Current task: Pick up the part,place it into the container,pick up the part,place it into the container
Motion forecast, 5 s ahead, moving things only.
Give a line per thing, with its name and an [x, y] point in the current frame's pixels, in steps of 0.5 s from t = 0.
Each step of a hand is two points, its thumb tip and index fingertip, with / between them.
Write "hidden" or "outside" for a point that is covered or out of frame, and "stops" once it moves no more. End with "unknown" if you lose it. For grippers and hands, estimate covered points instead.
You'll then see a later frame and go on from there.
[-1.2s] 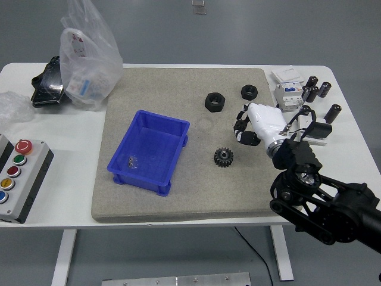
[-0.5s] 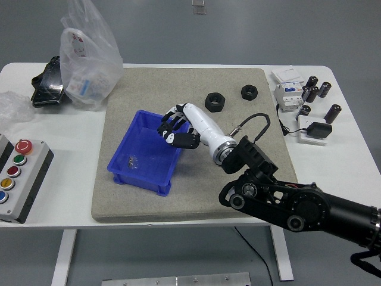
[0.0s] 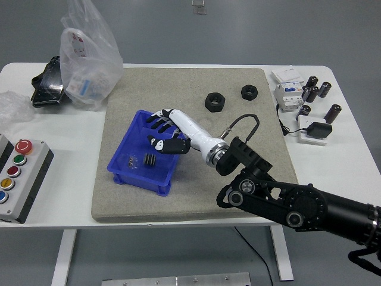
small black gear: [149, 160] [143, 133] stops
large black gear: hidden [223, 157] [223, 157] [223, 157] [224, 155] [190, 114] [166, 132] [165, 147] [154, 134] stops
white and black robot hand: [149, 137]/[146, 121] [204, 127]/[207, 107] [205, 158]/[214, 129] [210, 170]/[217, 144] [219, 163]/[221, 143] [186, 128]/[186, 103] [163, 142]/[161, 120] [163, 145]/[160, 117] [188, 119]/[193, 91] [254, 124]/[259, 110] [297, 129]/[295, 108]

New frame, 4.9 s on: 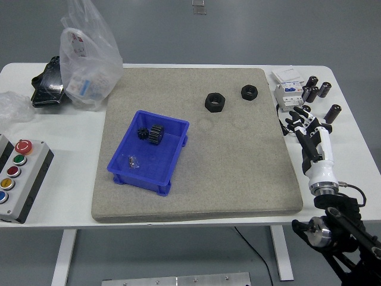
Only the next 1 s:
white and black robot hand: [296, 129]/[294, 108] [301, 129]/[298, 108] [311, 126]/[309, 105]

